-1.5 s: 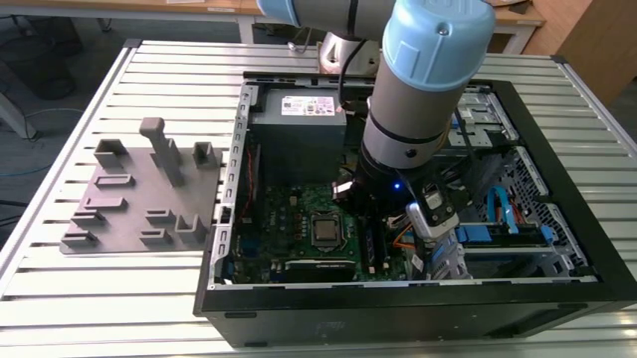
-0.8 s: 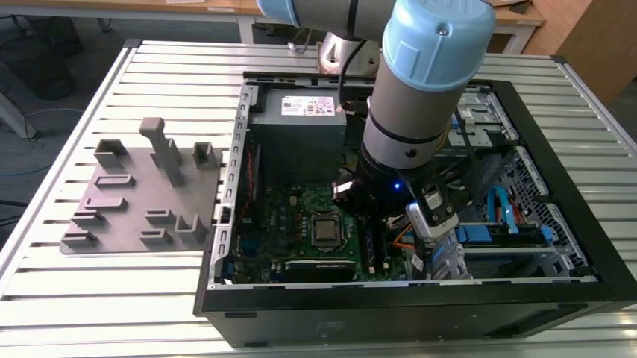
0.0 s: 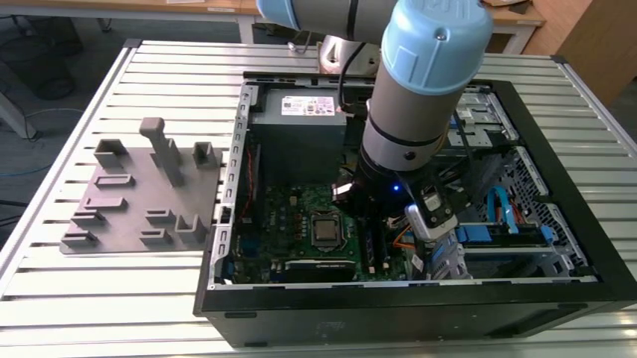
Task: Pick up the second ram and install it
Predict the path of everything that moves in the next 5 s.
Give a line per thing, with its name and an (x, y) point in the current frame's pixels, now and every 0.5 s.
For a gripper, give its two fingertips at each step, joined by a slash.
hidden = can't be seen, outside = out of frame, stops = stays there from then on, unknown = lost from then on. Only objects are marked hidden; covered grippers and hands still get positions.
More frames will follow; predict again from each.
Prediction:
gripper: (370, 227)/(367, 227) (370, 227)/(367, 227) (372, 227)/(365, 227) (374, 220)/(367, 220) (374, 212)/(372, 212) (373, 210)/(373, 210) (374, 210)/(373, 210) (373, 210)/(373, 210) (372, 206)/(372, 206) (370, 201)/(369, 201) (367, 197)/(367, 197)

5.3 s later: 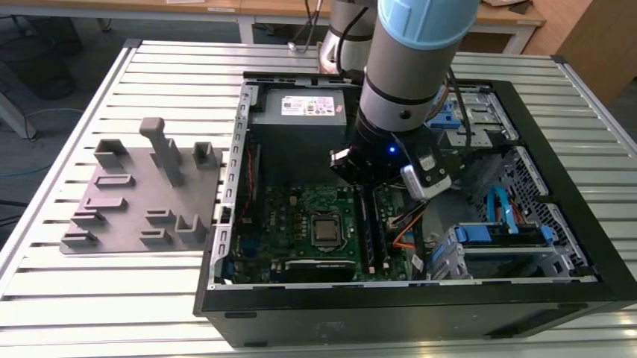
gripper: (366, 195)/(366, 195) (365, 190)/(365, 190) (364, 192)/(364, 192) (363, 194)/(363, 194) (364, 192)/(364, 192) (365, 192)/(365, 192) (366, 201)/(366, 201) (368, 212)/(367, 212) (369, 231)/(369, 231) stops

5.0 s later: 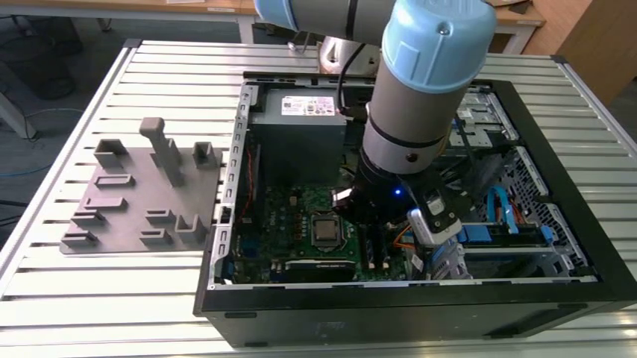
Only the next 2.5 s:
gripper: (369, 233)/(369, 233) (371, 228)/(371, 228) (371, 221)/(371, 221) (373, 216)/(372, 216) (375, 210)/(374, 210) (375, 209)/(375, 209)

